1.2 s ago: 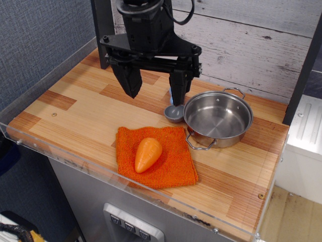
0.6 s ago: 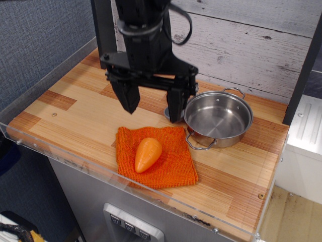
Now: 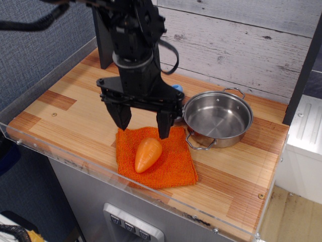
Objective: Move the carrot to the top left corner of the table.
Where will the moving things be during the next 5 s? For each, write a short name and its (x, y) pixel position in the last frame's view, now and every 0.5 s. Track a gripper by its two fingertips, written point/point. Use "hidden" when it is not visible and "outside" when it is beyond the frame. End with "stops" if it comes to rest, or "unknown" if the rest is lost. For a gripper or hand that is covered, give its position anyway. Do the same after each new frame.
orange toy carrot: (148, 154) (148, 154) (148, 156) (145, 146) (141, 111) (134, 78) (124, 64) (118, 64) (115, 68) (113, 67) (112, 67)
black robot gripper: (123, 130)/(164, 139) (130, 146)/(169, 156) (134, 157)/(166, 166) (131, 151)/(161, 157) (128, 117)/(157, 121) (123, 85)/(149, 86) (114, 71)/(137, 71) (109, 70)/(130, 70) (104, 75)/(127, 75) (98, 72)/(126, 71) (94, 66)/(124, 64)

